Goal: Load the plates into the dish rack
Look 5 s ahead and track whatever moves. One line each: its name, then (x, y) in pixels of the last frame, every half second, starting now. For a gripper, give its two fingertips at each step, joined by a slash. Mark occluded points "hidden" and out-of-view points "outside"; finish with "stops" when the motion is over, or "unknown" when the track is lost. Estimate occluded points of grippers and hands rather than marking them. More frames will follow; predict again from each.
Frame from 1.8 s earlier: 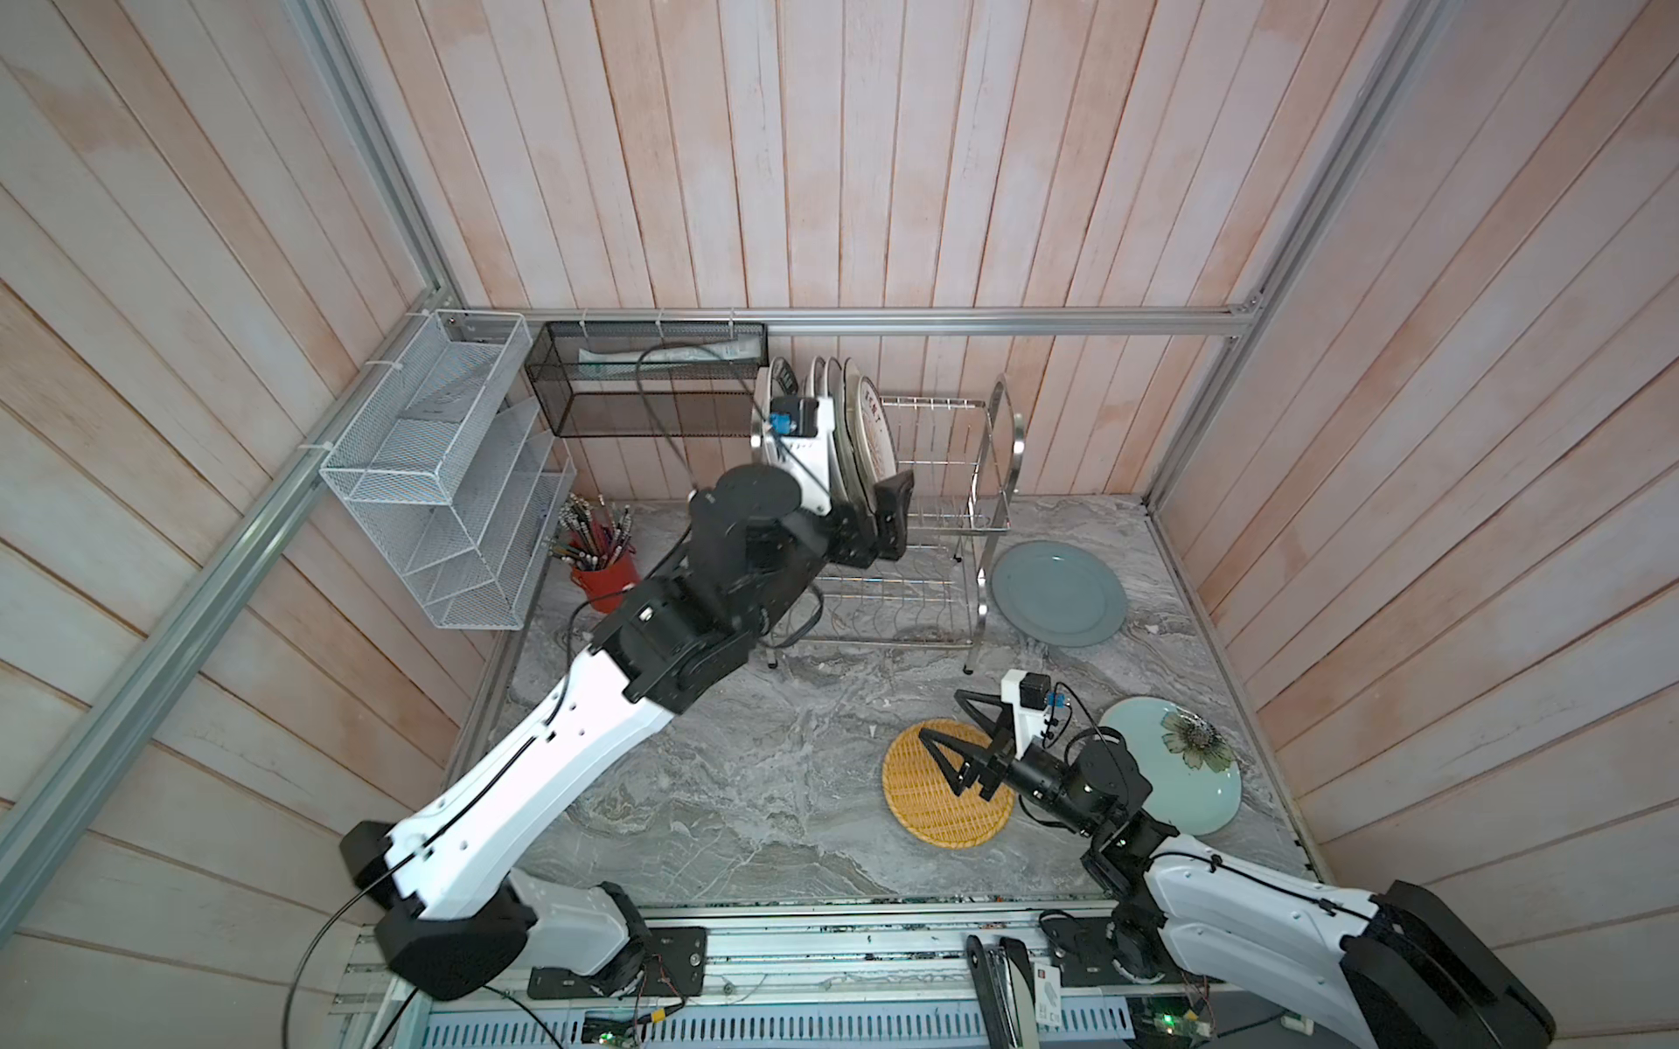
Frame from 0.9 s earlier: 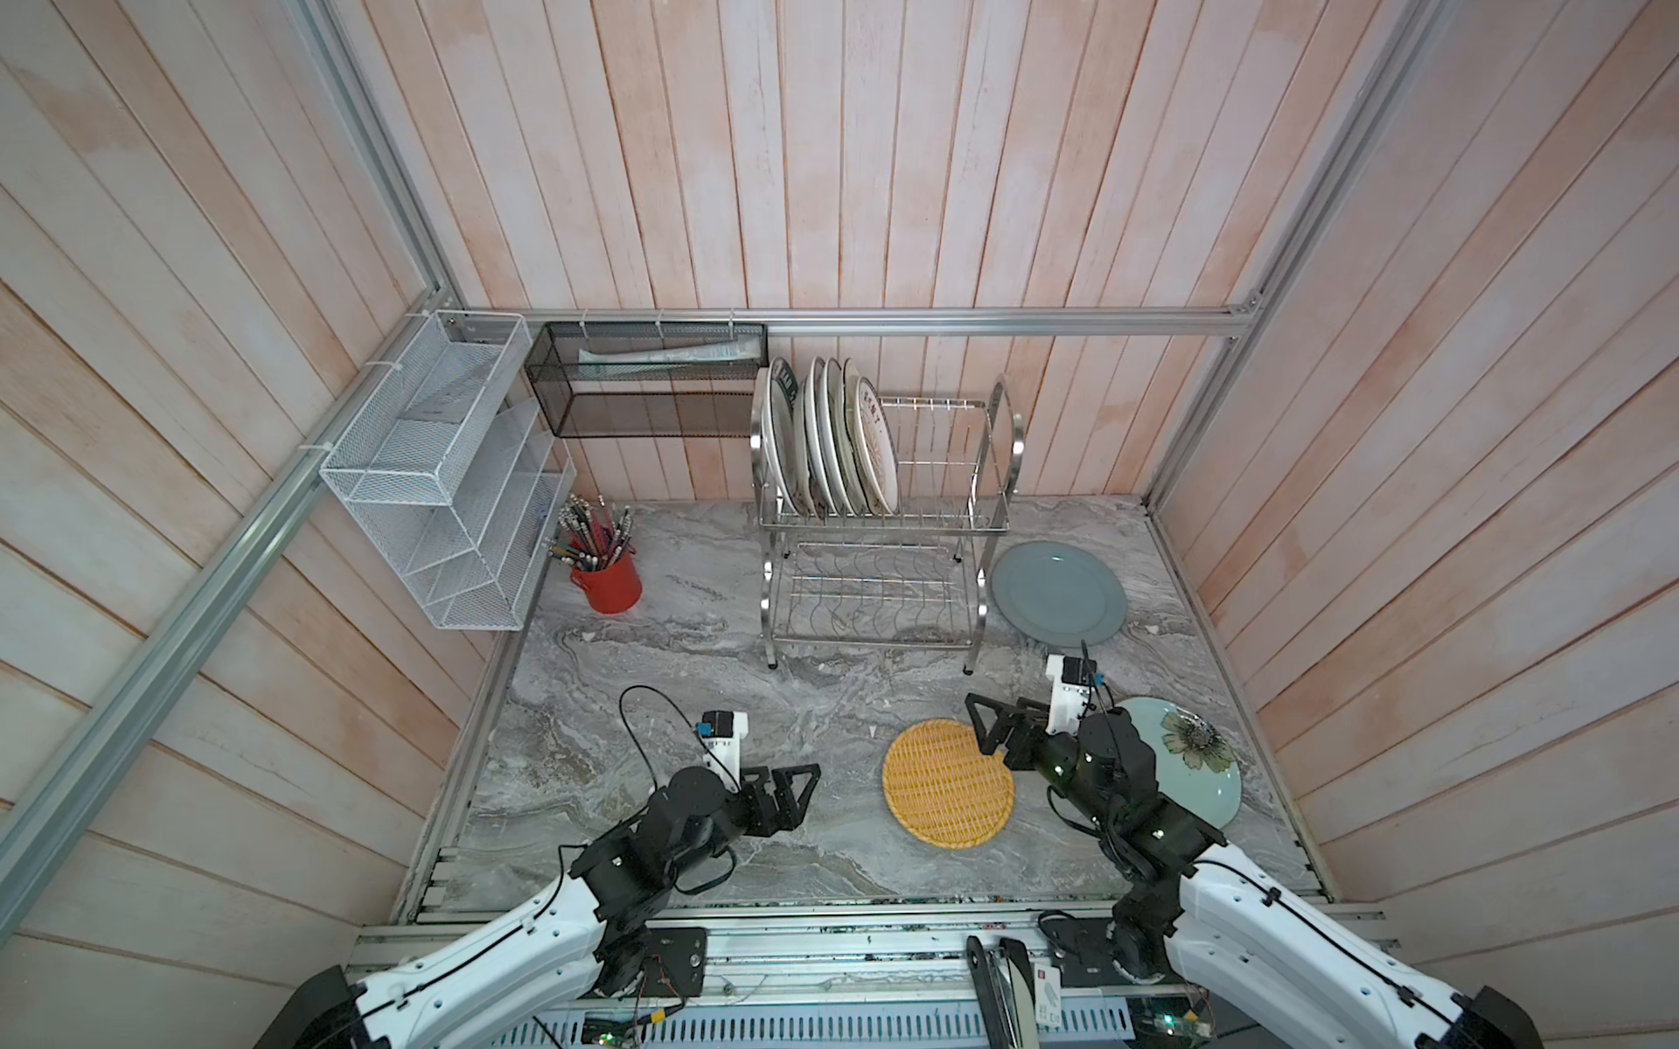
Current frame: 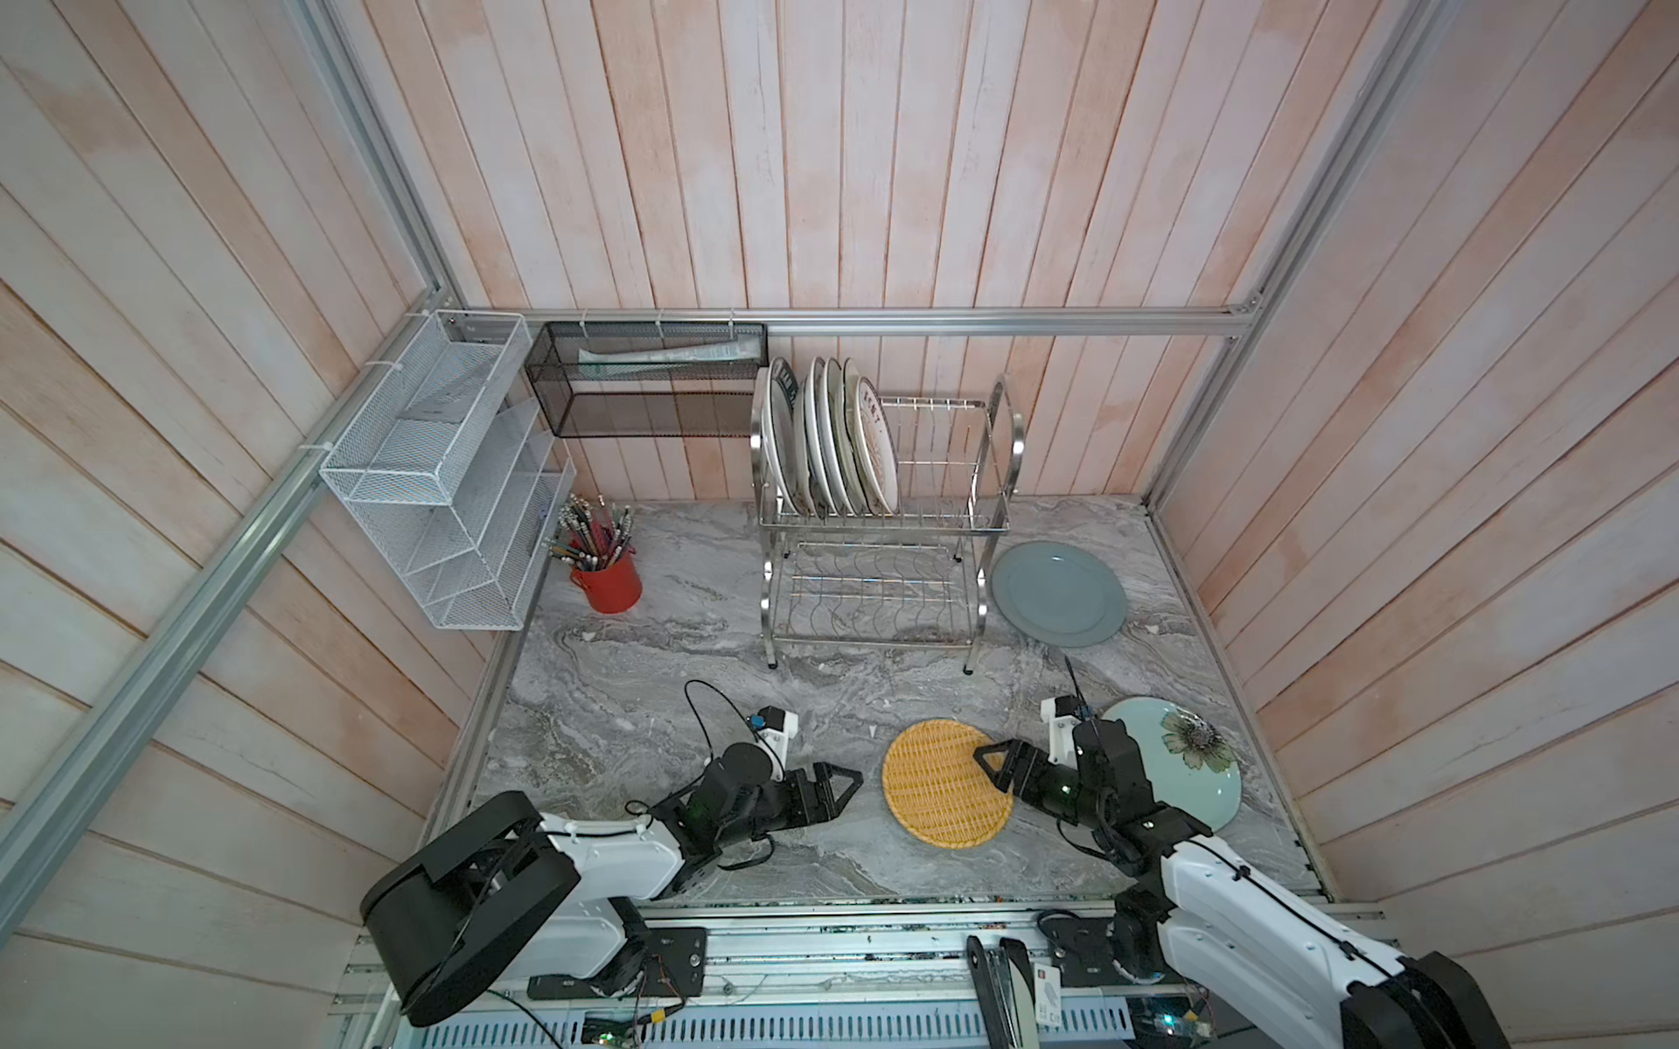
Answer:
yellow woven plate: (947, 782) (942, 782) (932, 772) (934, 761) (919, 724) (906, 709) (910, 701) (909, 704) (908, 708) (879, 702) (845, 646)
robot's left gripper: (821, 787)/(861, 779) (841, 786)/(879, 777) (831, 765)/(868, 757) (782, 762)/(812, 754) (789, 764)/(819, 746) (858, 756)/(886, 741) (888, 737)/(895, 730) (892, 727)/(894, 724) (888, 738)/(890, 737) (858, 741)/(860, 740) (809, 687)/(812, 687)
robot's right gripper: (977, 753)/(1009, 771) (978, 770)/(996, 781) (979, 766)/(981, 767) (982, 756)/(984, 758) (972, 721)/(973, 723) (958, 710)/(959, 712) (963, 705)/(964, 707) (964, 706)/(965, 708) (960, 693)/(969, 716) (955, 652)/(978, 672) (944, 665)/(975, 663)

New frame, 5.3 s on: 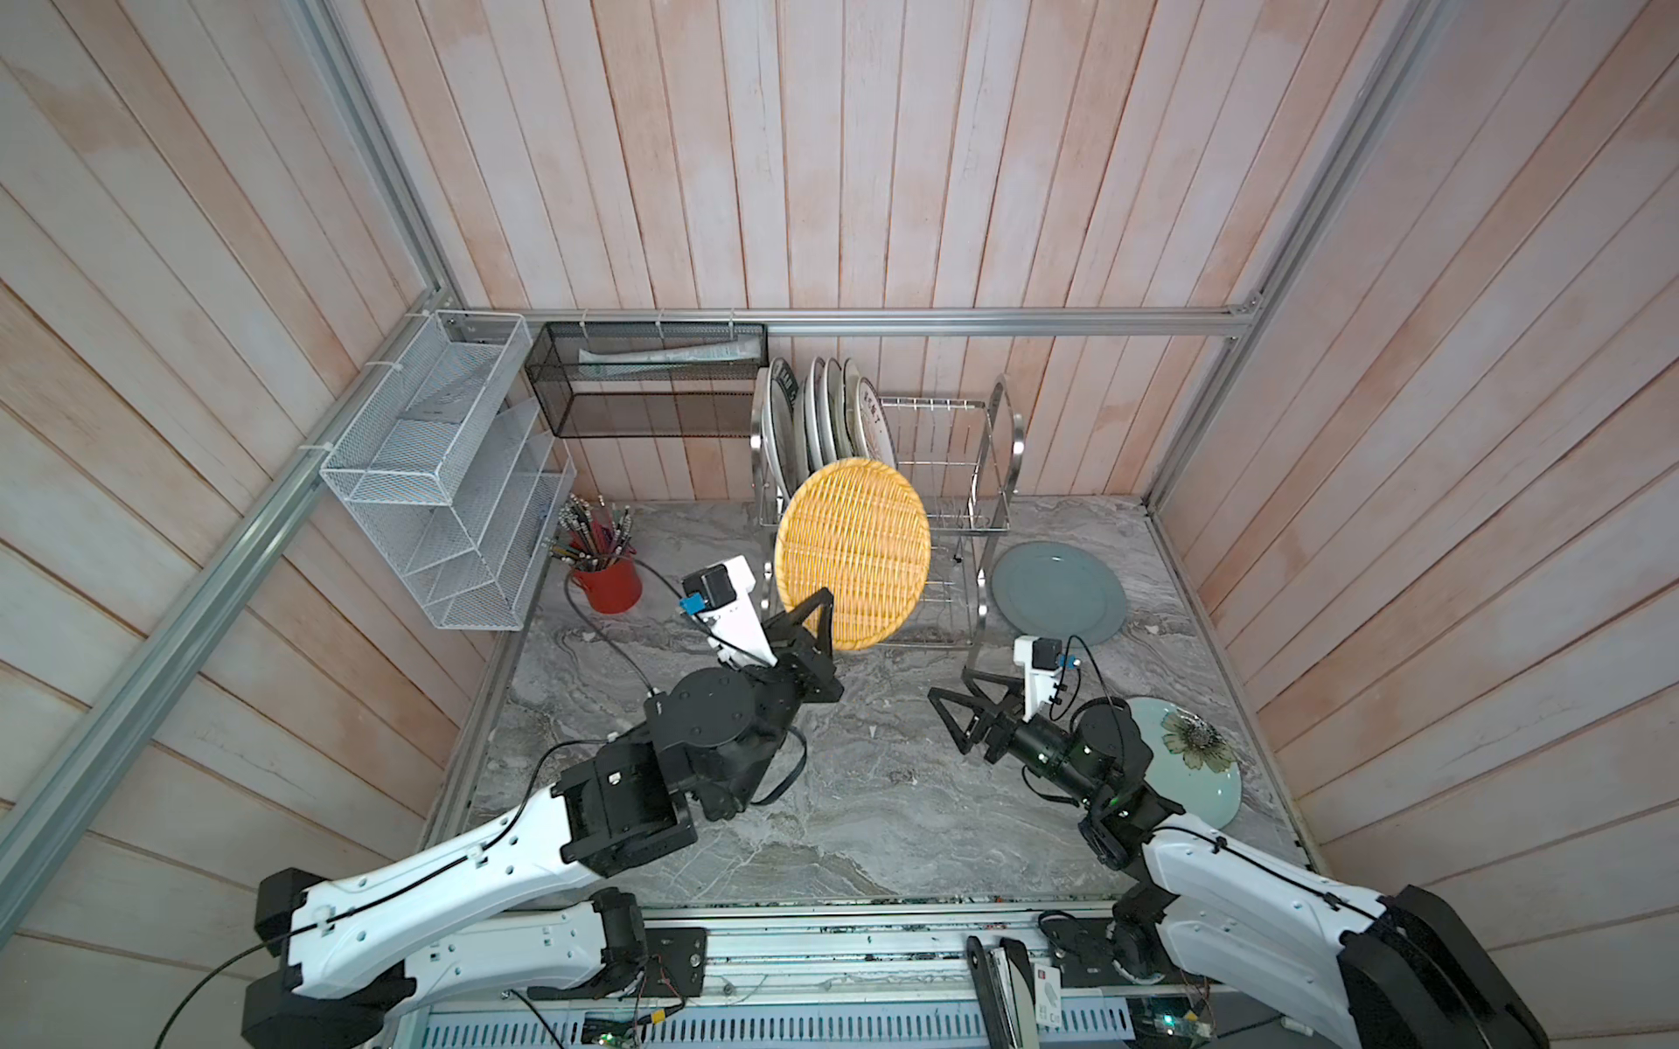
yellow woven plate: (853, 553) (894, 448) (931, 399) (940, 415) (930, 433) (923, 435) (913, 434) (902, 432) stops
robot's left gripper: (824, 594)/(828, 593) (877, 481)/(882, 481) (910, 426)/(916, 425) (927, 433)/(932, 434) (899, 436)/(903, 436) (898, 450)/(902, 450) (895, 457)/(899, 456) (888, 451)/(893, 450) (886, 453)/(891, 452) (893, 461)/(897, 460) (893, 459)/(908, 457)

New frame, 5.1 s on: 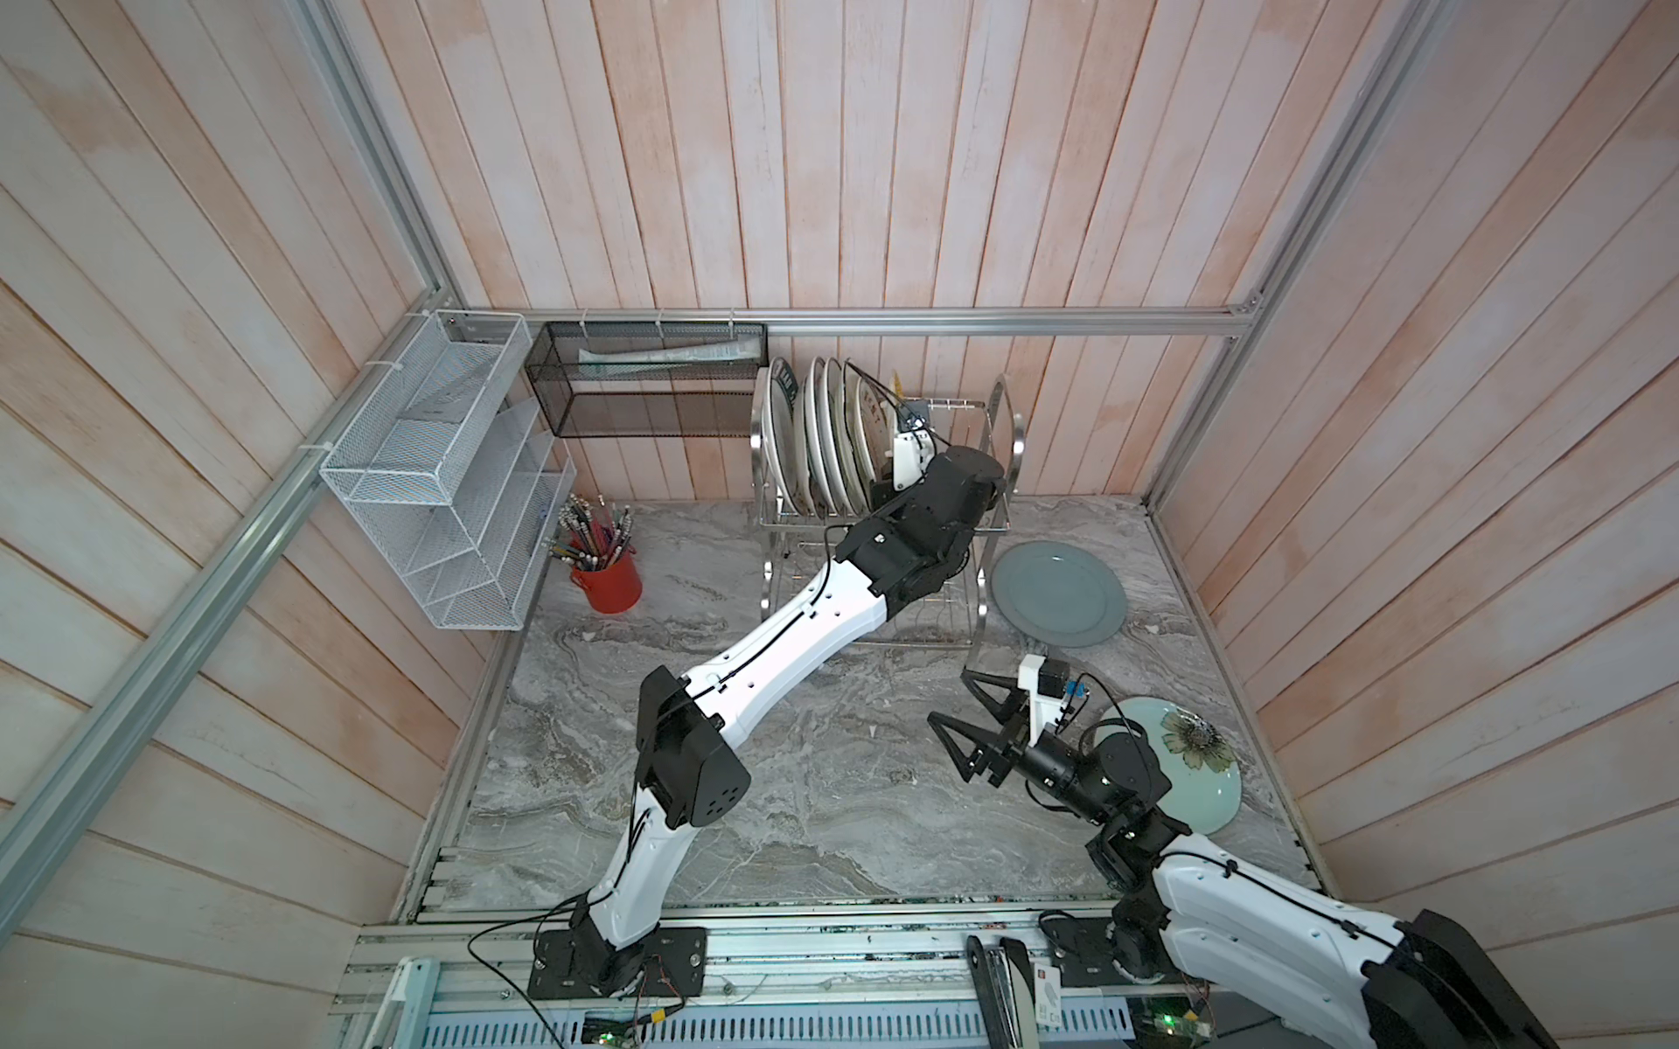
yellow woven plate: (897, 446) (897, 446) (897, 446) (897, 446) (896, 446) (895, 446) (869, 454) (859, 461) stops
chrome wire dish rack: (884, 527) (884, 527) (884, 527) (884, 527) (883, 527) (882, 527) (854, 533) stops
robot's left gripper: (891, 460)/(910, 456) (864, 434)/(906, 425) (802, 456)/(886, 452) (735, 602)/(808, 620) (751, 683)/(816, 708) (748, 685)/(813, 711) (748, 685)/(812, 711) (743, 685)/(807, 712) (714, 694)/(780, 712) stops
robot's right gripper: (931, 716)/(961, 676) (931, 715)/(962, 676) (943, 704)/(980, 669) (1005, 638)/(1056, 642) (1029, 620)/(1040, 627) (980, 612)/(989, 616) (939, 628)/(949, 632) (942, 627)/(958, 635) (1059, 616)/(1083, 660) (1079, 626)/(1090, 668) (1081, 611)/(1086, 648)

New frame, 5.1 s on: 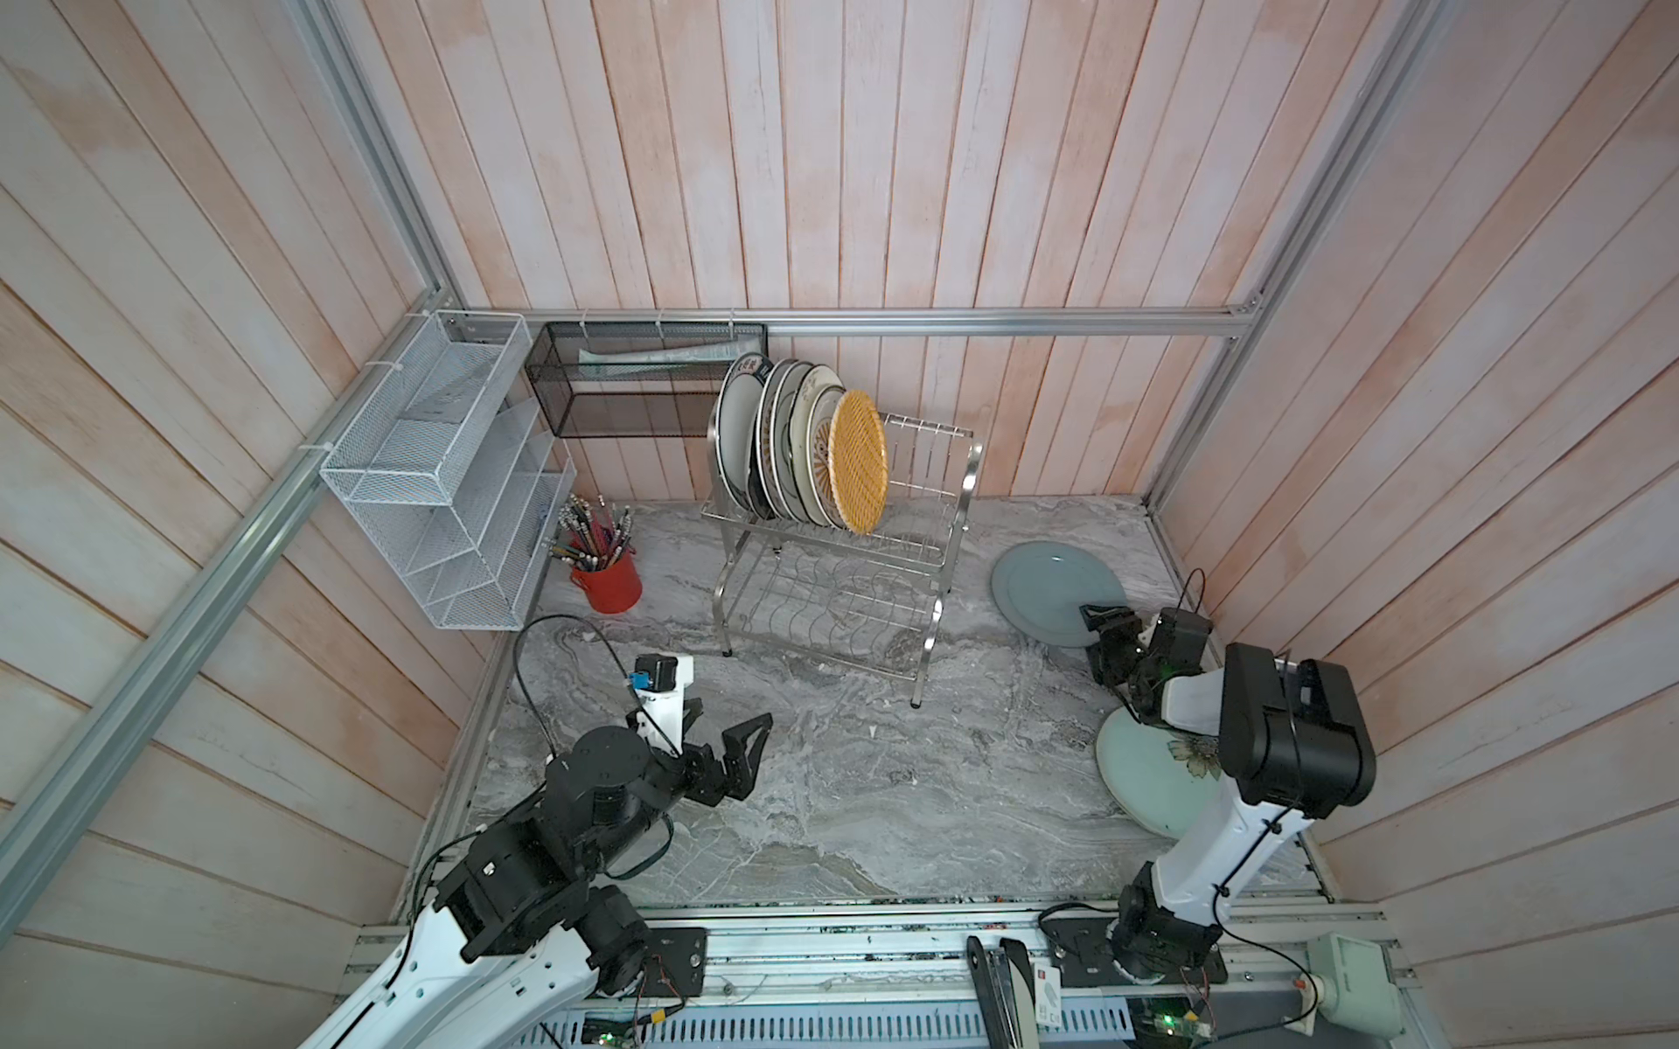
grey-blue plate: (1057, 593) (1055, 587) (1052, 593) (1065, 606) (1073, 595) (1070, 614) (1020, 645) (1007, 661) (994, 677) (986, 683) (963, 708)
robot's left gripper: (704, 703)/(770, 720) (702, 703)/(768, 719) (696, 701)/(763, 717) (694, 701)/(761, 715) (694, 702)/(761, 716) (703, 706)/(767, 721) (785, 733)/(833, 740) (871, 712)/(915, 714) (900, 706)/(937, 703) (922, 700)/(937, 695) (916, 714)/(918, 713)
robot's right gripper: (1081, 609)/(1085, 644) (1079, 612)/(1080, 630) (1077, 628)/(1076, 632) (1085, 645)/(1084, 648) (1099, 634)/(1098, 637) (1102, 662)/(1101, 665) (1060, 689)/(1060, 692) (1049, 704)/(1049, 707) (1039, 719)/(1039, 722) (1033, 727)/(1033, 730) (1035, 703)/(1034, 730)

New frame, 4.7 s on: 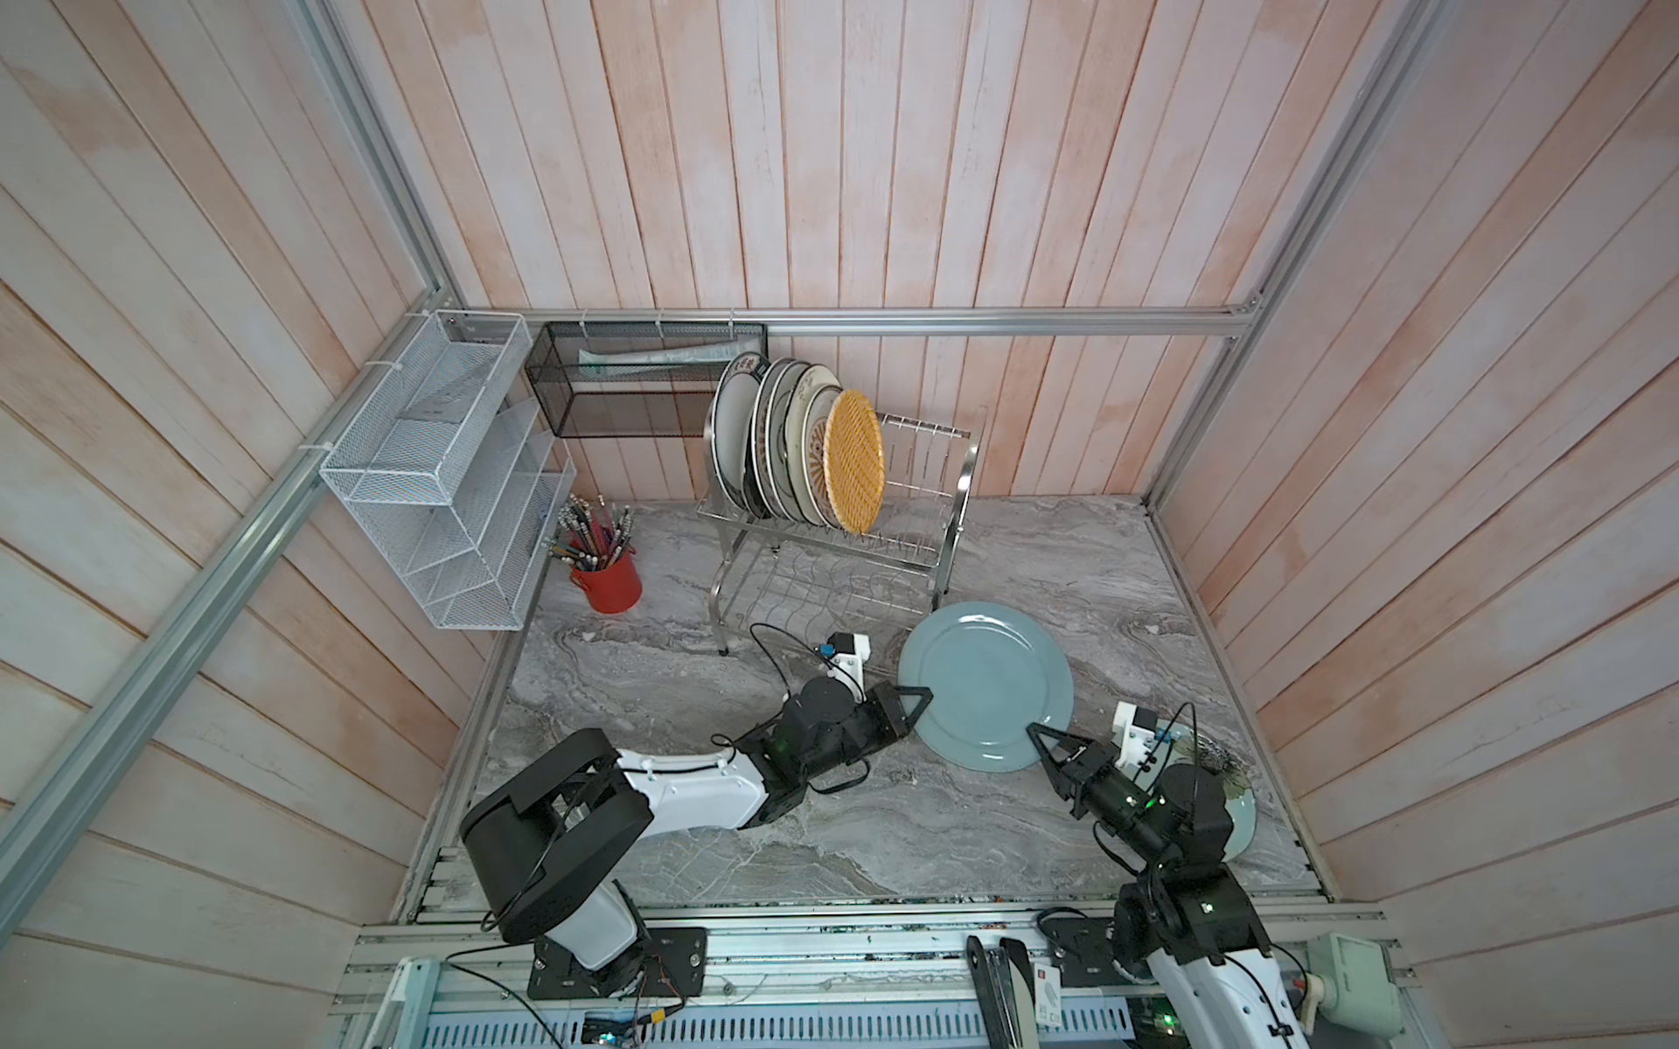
grey-blue plate: (984, 684) (950, 724) (860, 698) (851, 538) (879, 434) (902, 424) (908, 439) stops
robot's left gripper: (929, 696)/(931, 695) (888, 731)/(890, 729) (792, 714)/(794, 714) (752, 539)/(756, 538) (821, 446)/(827, 447) (864, 421)/(869, 422) (868, 434)/(873, 436) (871, 443)/(876, 444) stops
robot's right gripper: (1032, 726)/(1032, 729) (1038, 687)/(1034, 716) (1037, 662)/(1036, 680) (1005, 700)/(1007, 707) (1007, 710)/(1010, 711) stops

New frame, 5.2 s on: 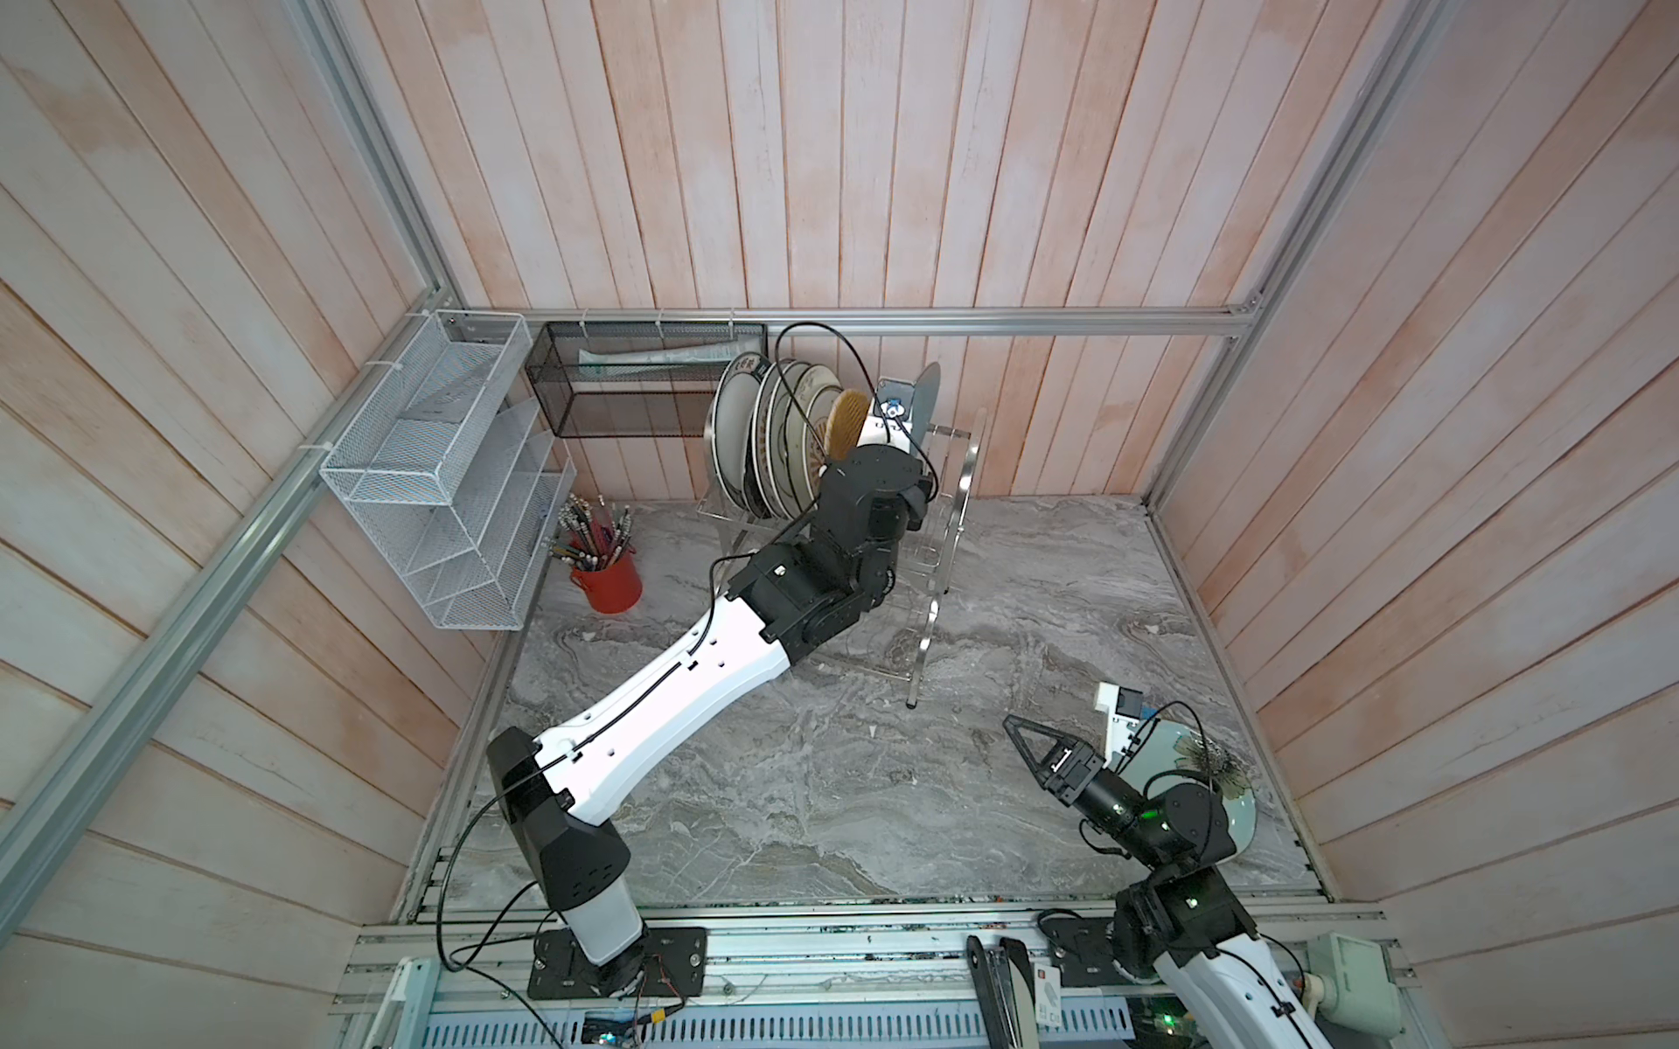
robot's left gripper: (874, 436)/(889, 439) (861, 435)/(884, 438) (849, 432)/(878, 435) (829, 426)/(876, 431) (808, 419)/(869, 424) (810, 432)/(880, 442) (856, 473)/(916, 513) (897, 483)/(929, 504) (907, 462)/(911, 464) (903, 450)/(906, 451) (875, 427)/(878, 428)

